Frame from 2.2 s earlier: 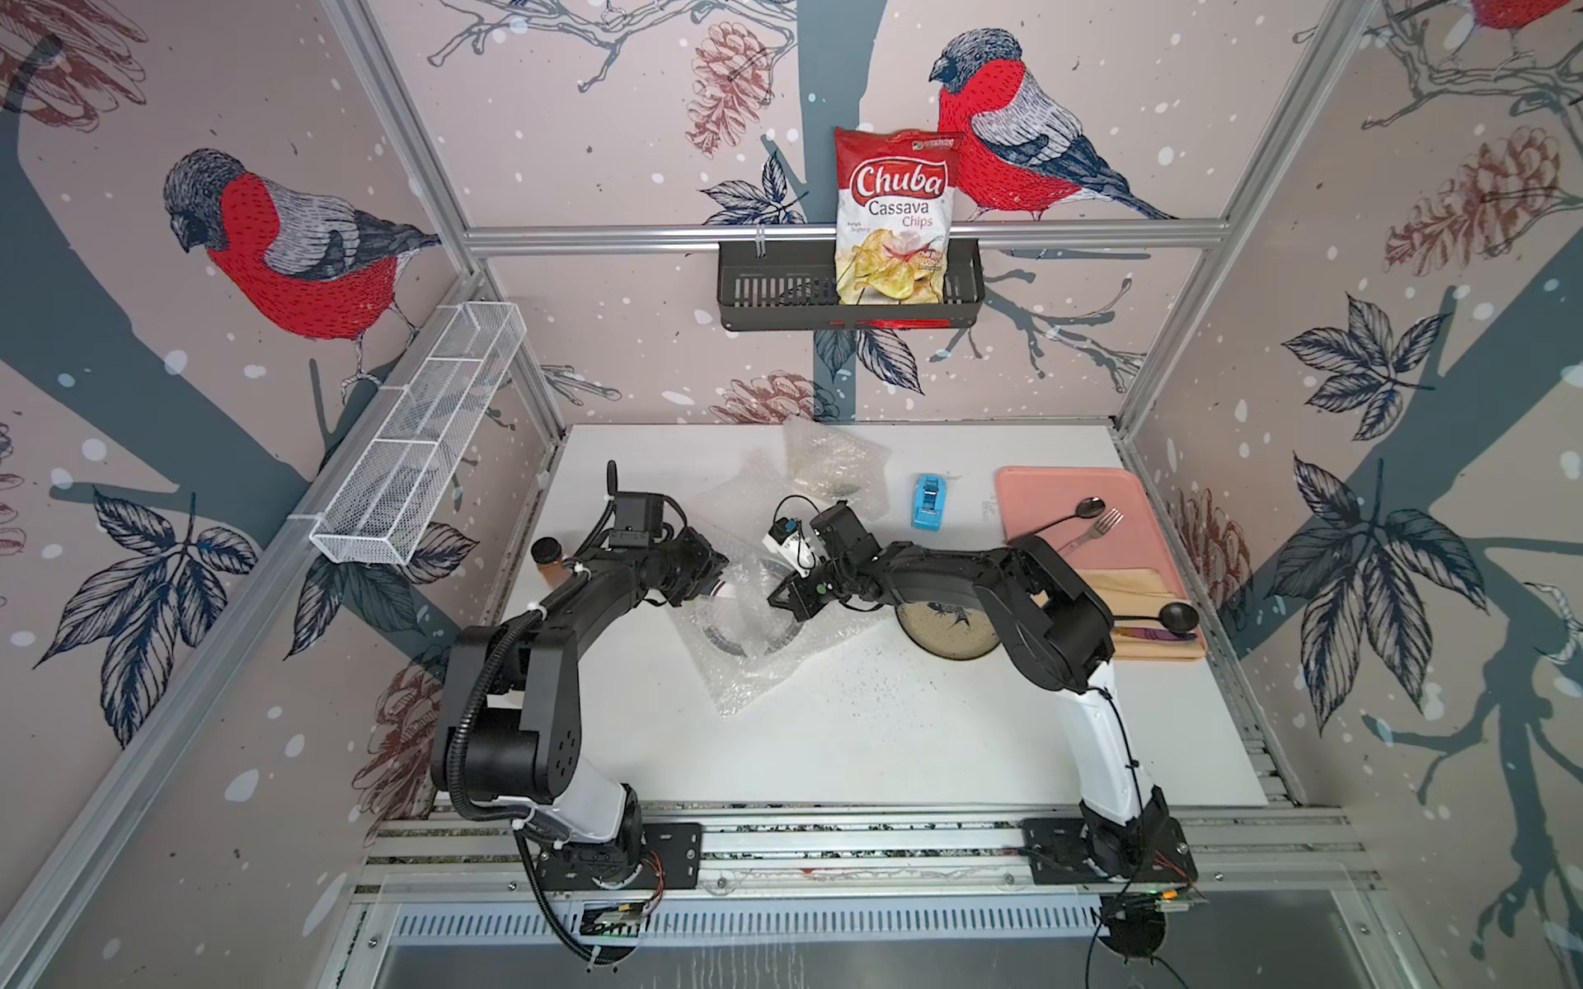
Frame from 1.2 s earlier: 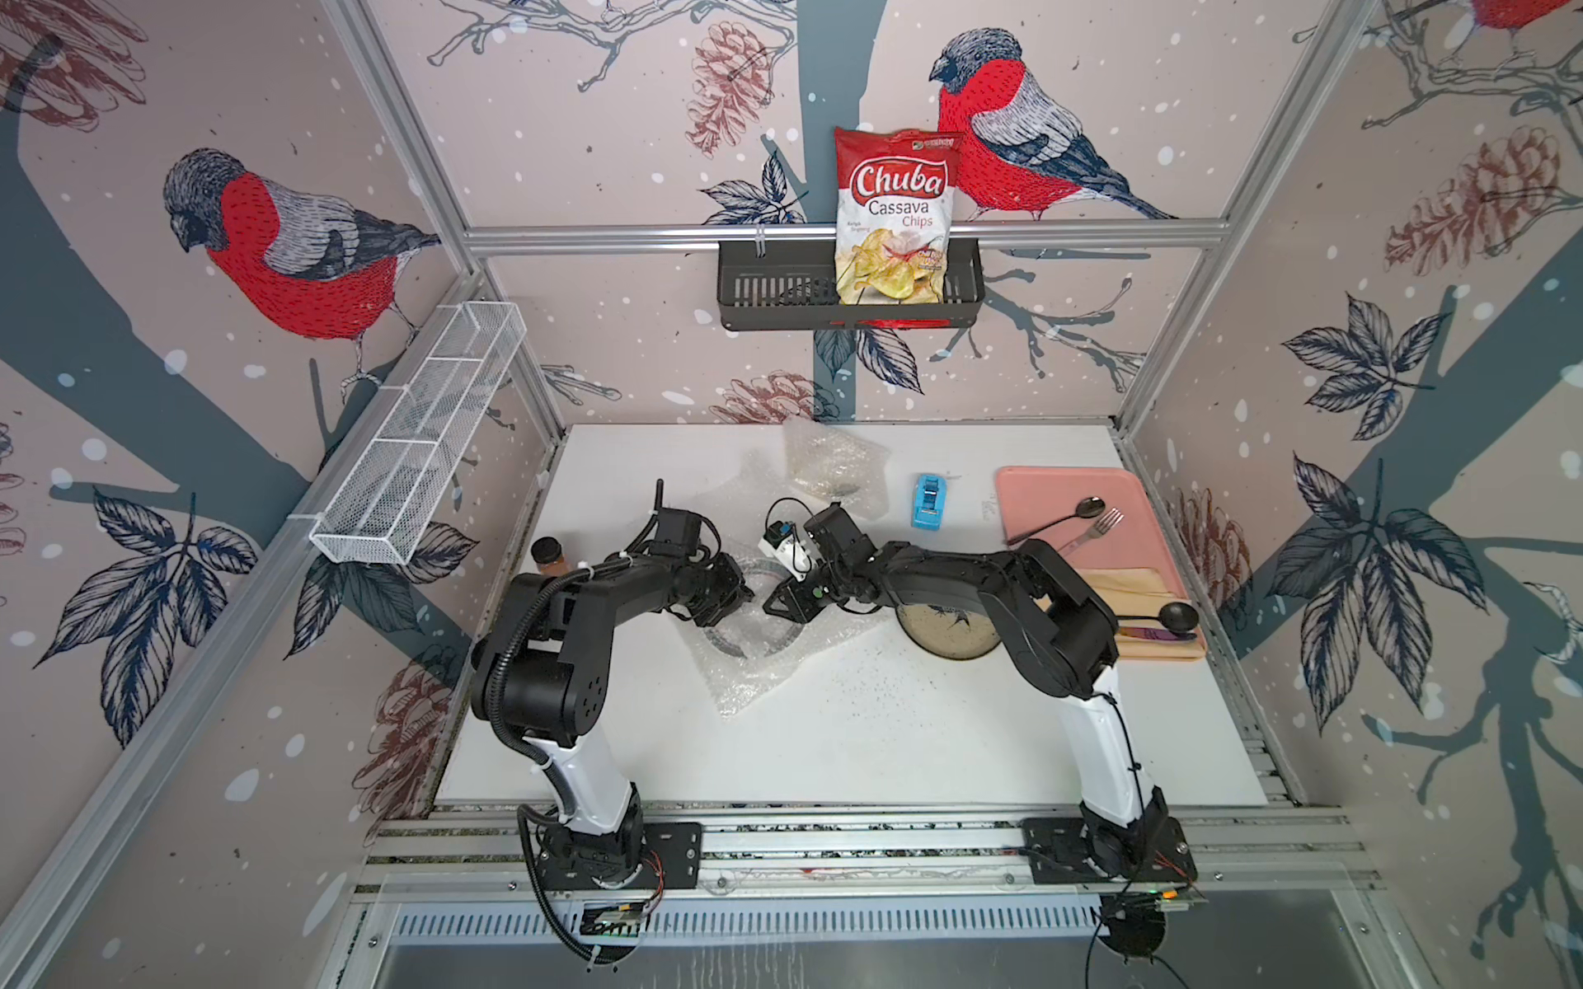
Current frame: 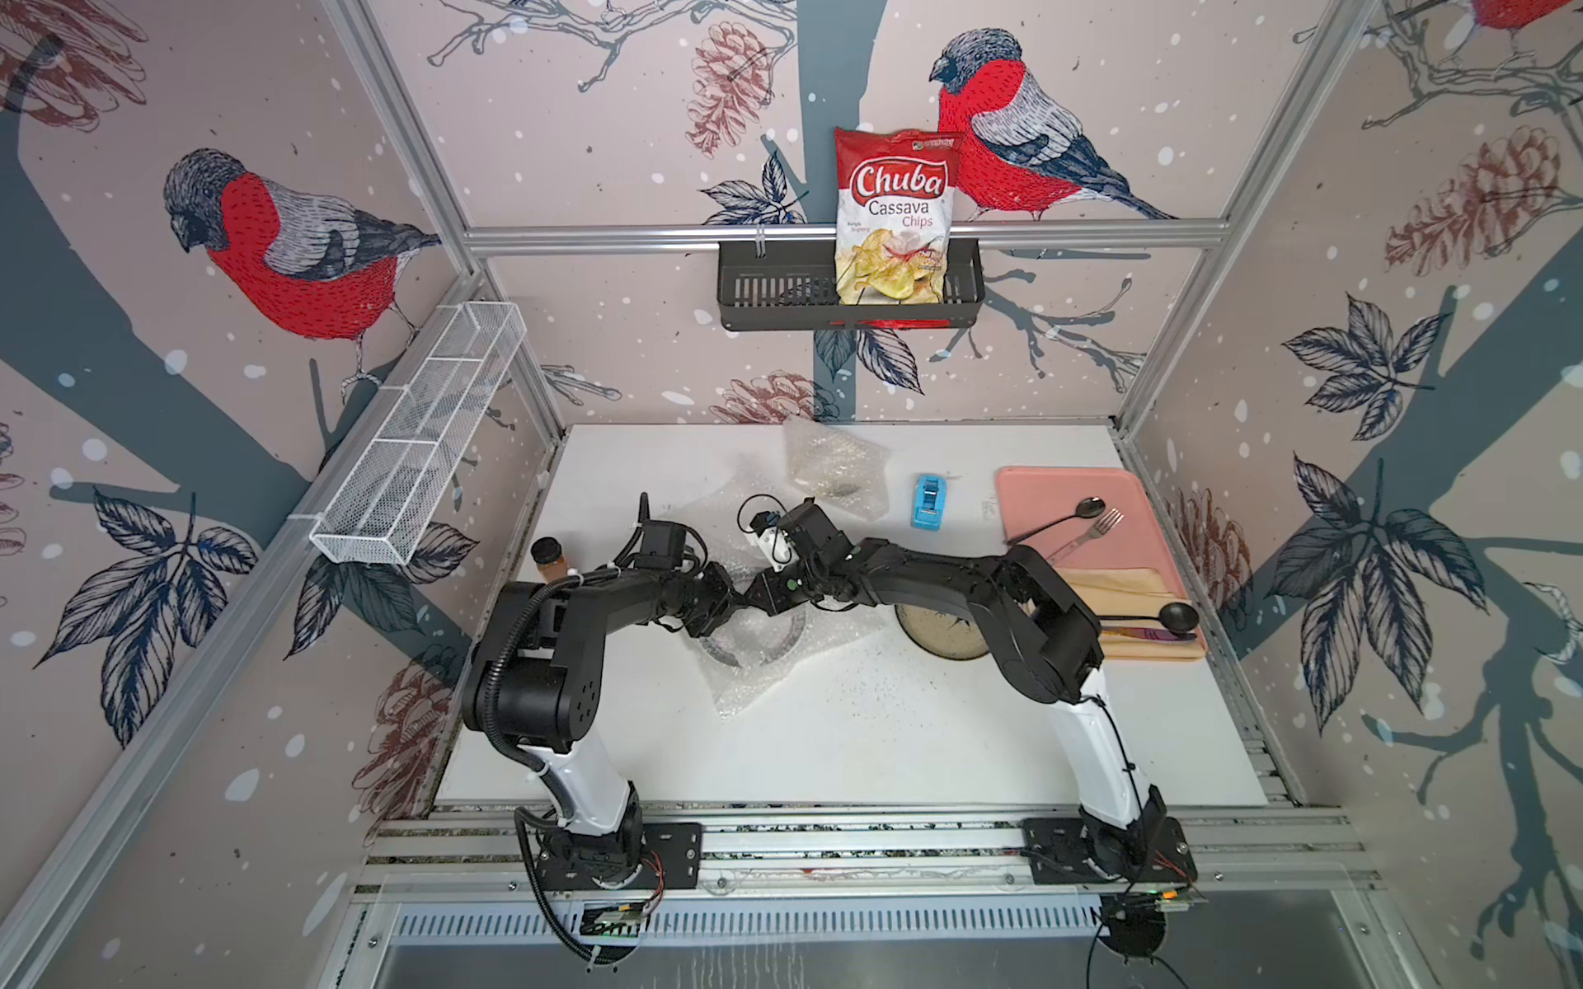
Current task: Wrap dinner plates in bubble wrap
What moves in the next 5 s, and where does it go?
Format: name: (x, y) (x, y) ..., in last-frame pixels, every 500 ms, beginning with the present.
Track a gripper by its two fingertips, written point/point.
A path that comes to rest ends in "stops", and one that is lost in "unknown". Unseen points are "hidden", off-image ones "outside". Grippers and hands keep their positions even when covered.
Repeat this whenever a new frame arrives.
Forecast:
robot's left gripper: (747, 603)/(748, 601) (746, 599)/(748, 596) (695, 559)/(706, 539) (659, 533)/(675, 512) (661, 518)/(675, 498) (669, 513)/(672, 510) (689, 515)/(689, 515) (739, 561)/(739, 561) (750, 619)/(750, 619) (753, 638)/(753, 638) (755, 633)/(755, 633)
robot's right gripper: (744, 604)/(750, 602) (742, 635)/(749, 632) (744, 634)/(750, 631) (746, 631)/(752, 629) (746, 629)/(752, 627) (747, 628)/(752, 626) (751, 622)/(756, 621) (748, 618)/(754, 617) (744, 617)/(750, 616) (770, 597)/(779, 596) (792, 542)/(801, 538)

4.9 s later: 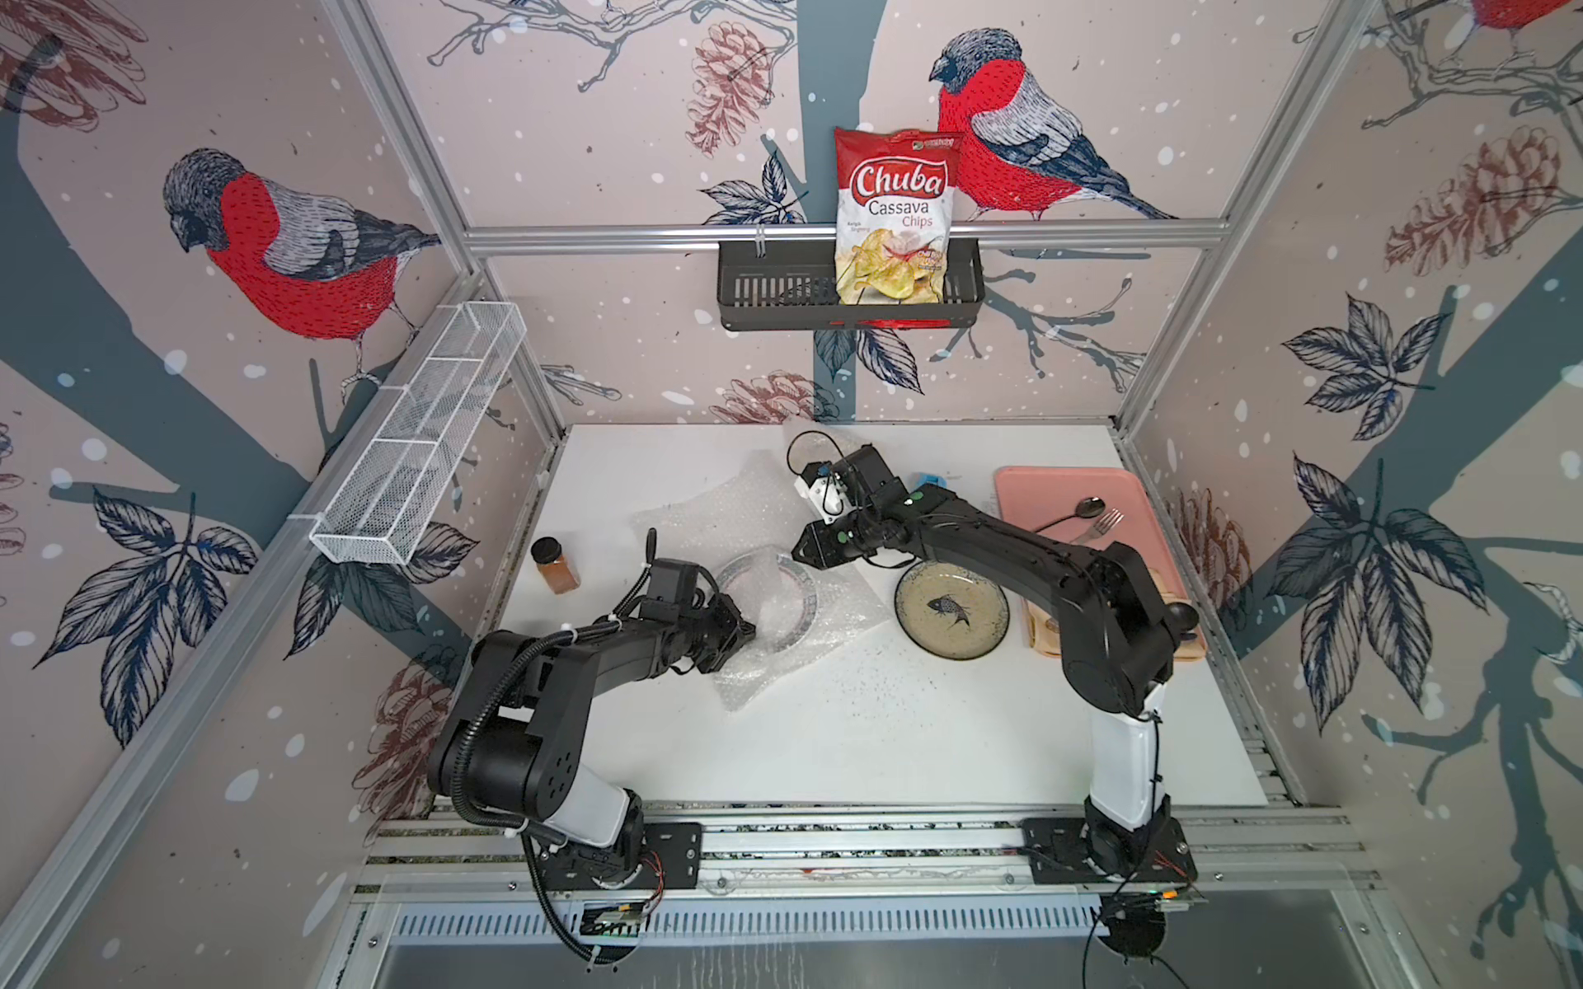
robot's left gripper: (755, 634)/(755, 634) (754, 632)/(754, 632) (753, 634)/(753, 634) (738, 632)/(744, 625) (752, 581)/(752, 581) (753, 639)/(753, 639) stops
robot's right gripper: (793, 555)/(803, 552) (737, 554)/(744, 549) (772, 598)/(780, 593) (779, 604)/(785, 602) (779, 601)/(785, 599) (779, 598)/(787, 595) (847, 542)/(859, 542) (936, 506)/(950, 514) (927, 498)/(944, 505) (919, 498)/(935, 503) (918, 501)/(926, 504)

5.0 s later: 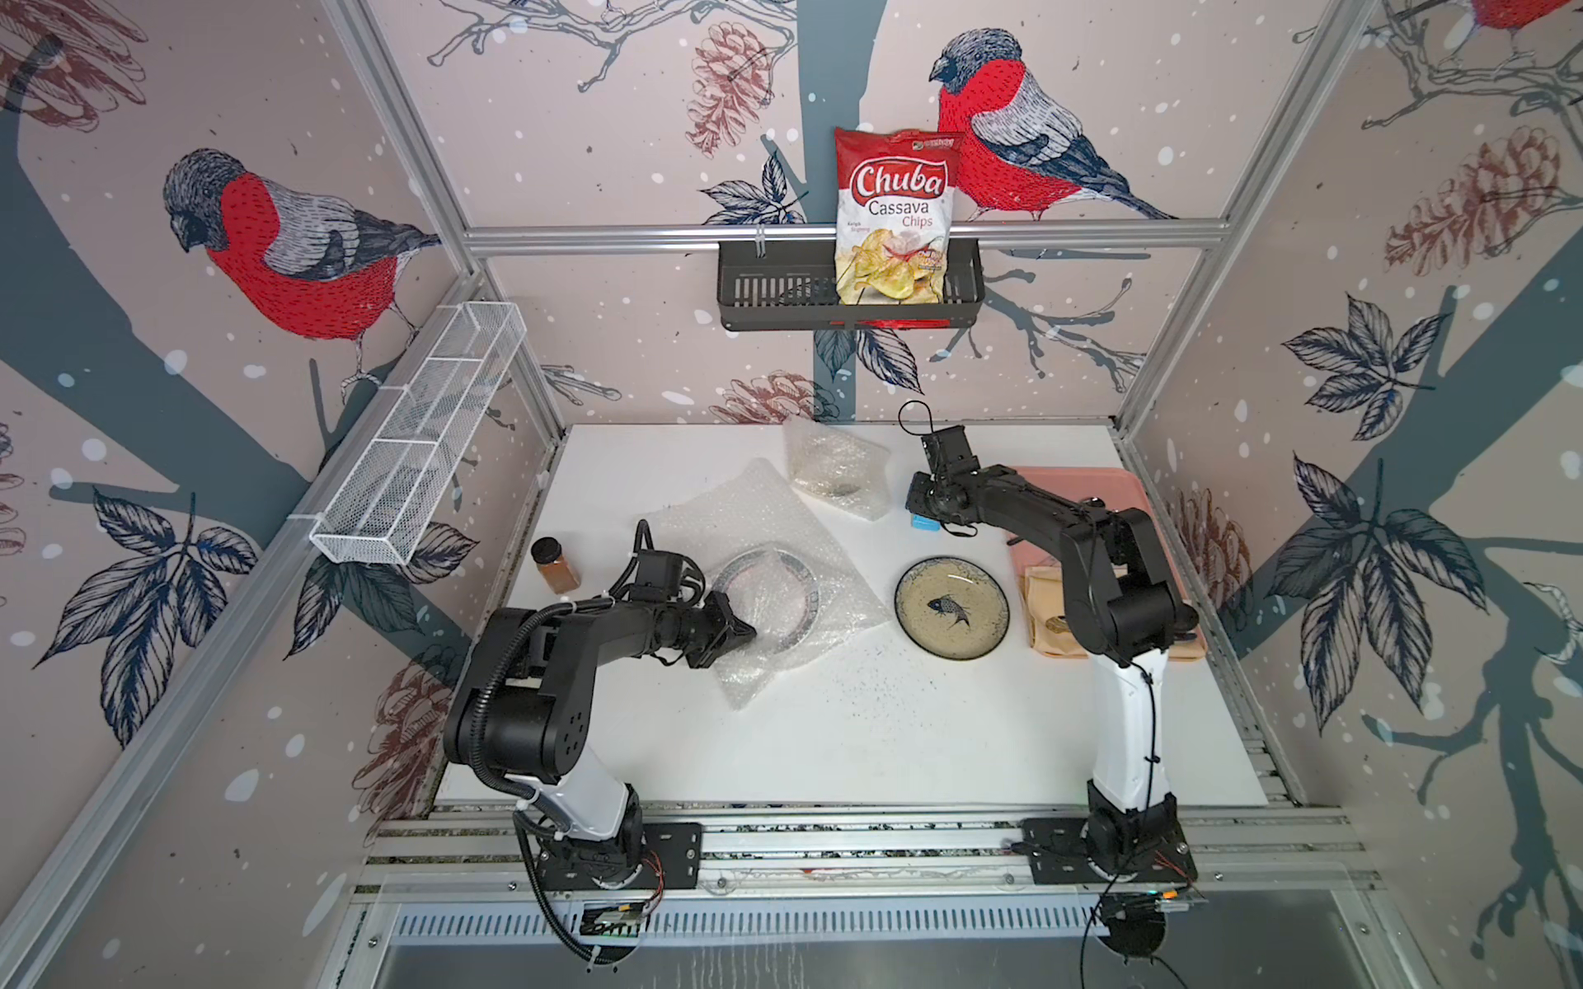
robot's right gripper: (918, 501)/(926, 504) (929, 502)/(929, 502) (928, 502)/(928, 502) (926, 499)/(936, 505) (922, 501)/(926, 503) (925, 503)/(925, 503) (923, 498)/(923, 498) (924, 514)/(924, 514) (921, 537)/(921, 537) (925, 539)/(934, 546) (929, 525)/(945, 538)

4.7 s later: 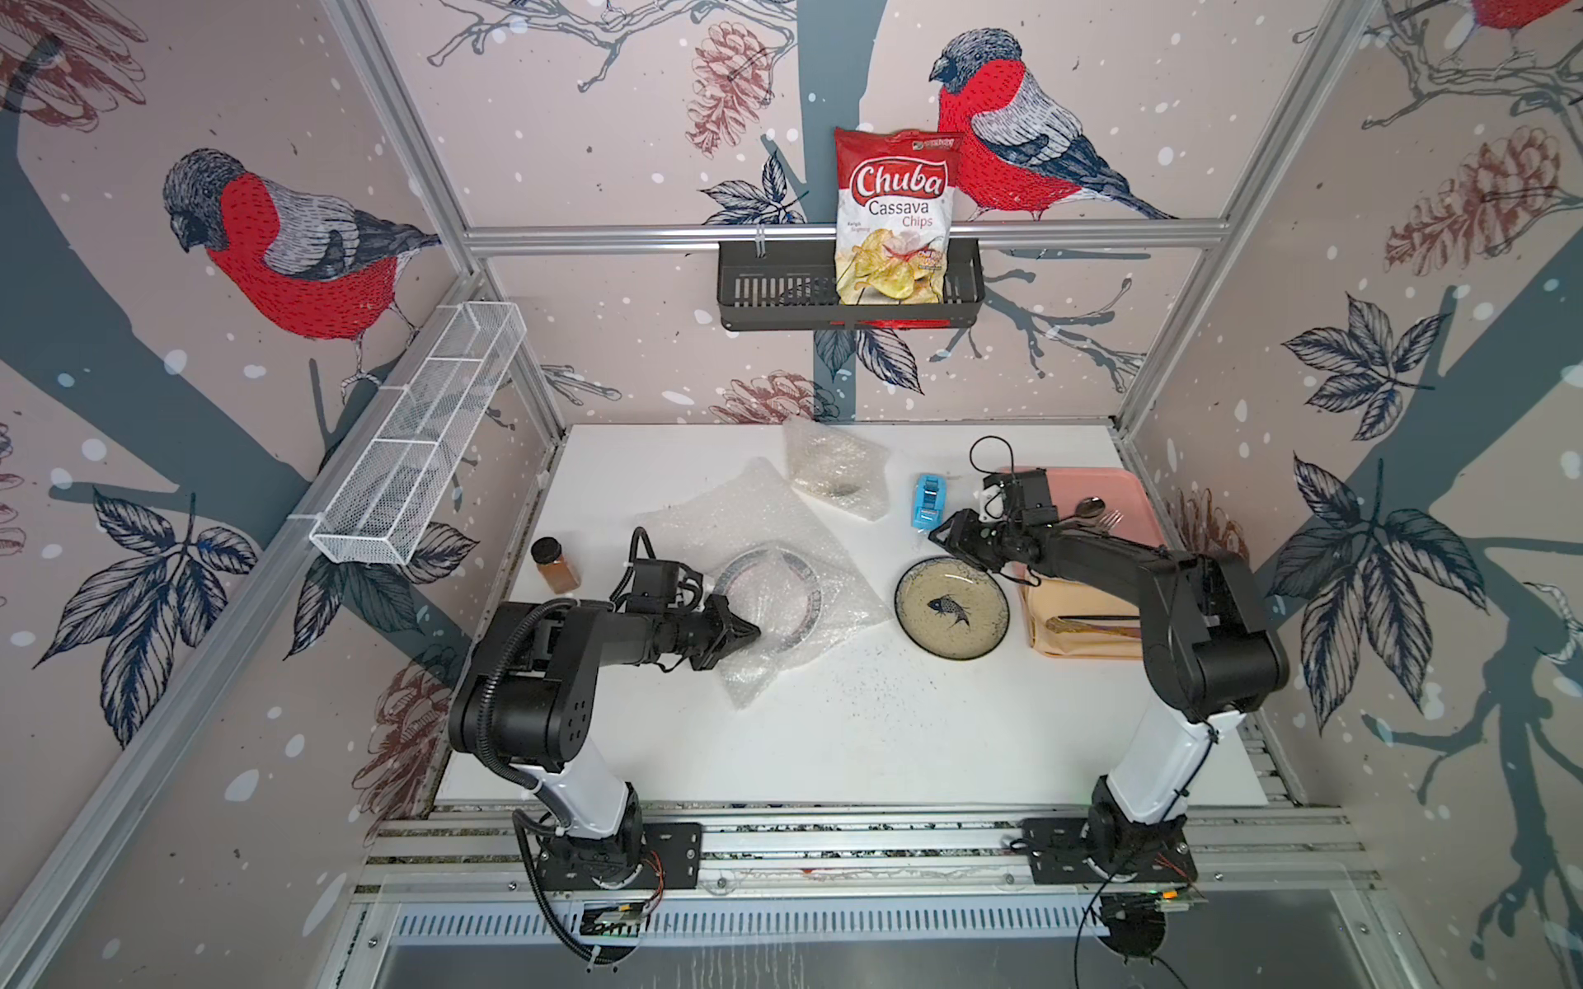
robot's right gripper: (931, 536)/(946, 546) (923, 519)/(939, 530) (911, 520)/(925, 530) (903, 523)/(917, 530) (913, 526)/(918, 529) (916, 528)/(921, 531) (921, 519)/(921, 519) (913, 529)/(913, 529) (908, 550)/(928, 558) (941, 545)/(964, 554) (931, 519)/(951, 528)

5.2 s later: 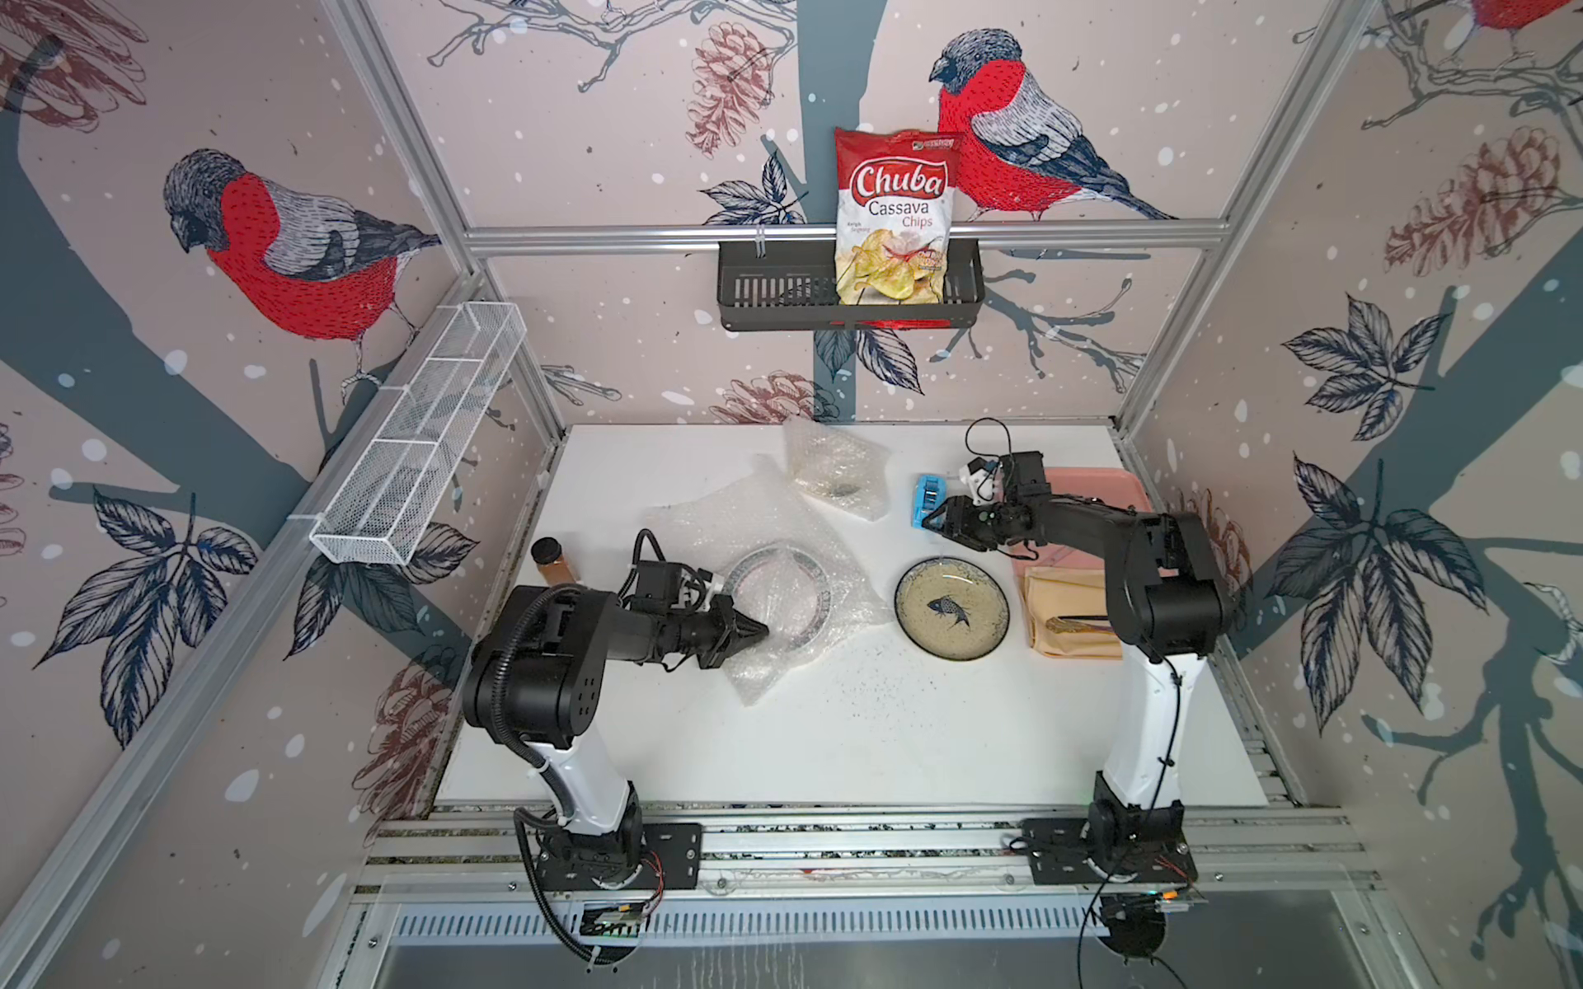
robot's right gripper: (923, 524)/(941, 533) (917, 530)/(929, 538) (924, 535)/(927, 537) (917, 528)/(918, 528) (917, 541)/(917, 542) (923, 545)/(924, 546) (935, 554)/(935, 555) (936, 518)/(936, 518) (853, 519)/(853, 519) (771, 599)/(771, 599) (771, 627)/(771, 627)

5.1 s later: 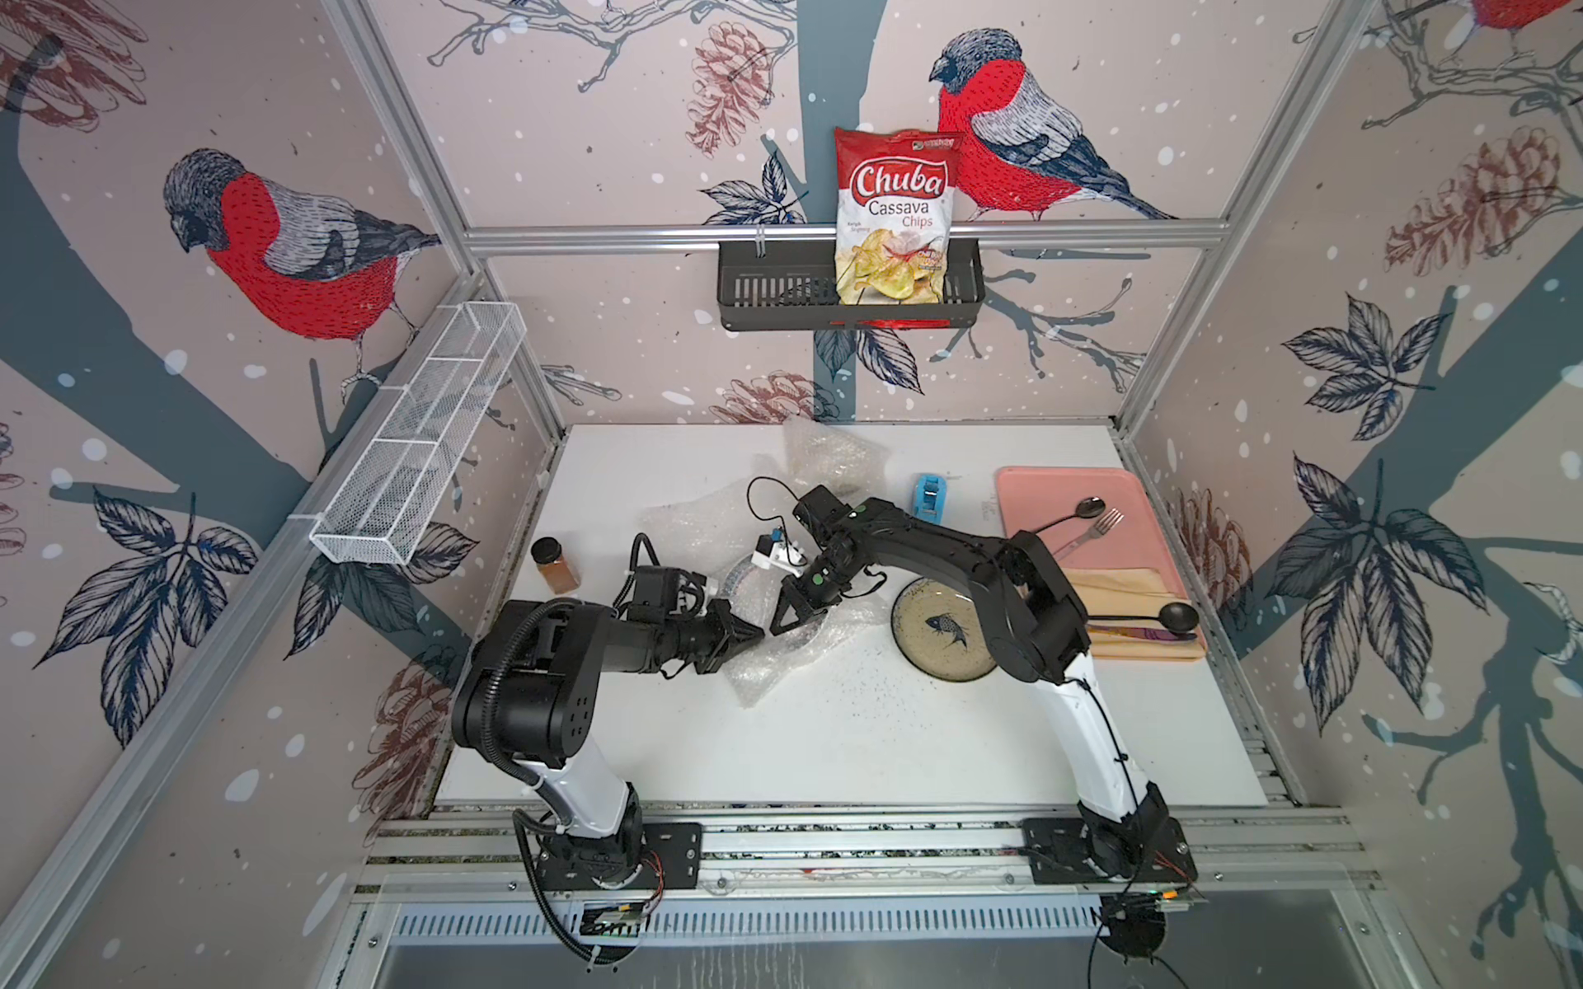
robot's left gripper: (760, 641)/(760, 641) (760, 641)/(760, 641) (758, 640)/(758, 640) (735, 622)/(738, 619) (735, 597)/(737, 595) (767, 608)/(767, 608) (765, 618)/(765, 618) stops
robot's right gripper: (773, 631)/(773, 631) (779, 626)/(783, 625) (776, 626)/(782, 625) (773, 626)/(779, 626) (772, 628)/(778, 628) (772, 628)/(778, 628) (771, 629)/(777, 629) (782, 627)/(793, 625) (775, 602)/(784, 600) (781, 628)/(782, 627) (807, 623)/(808, 622)

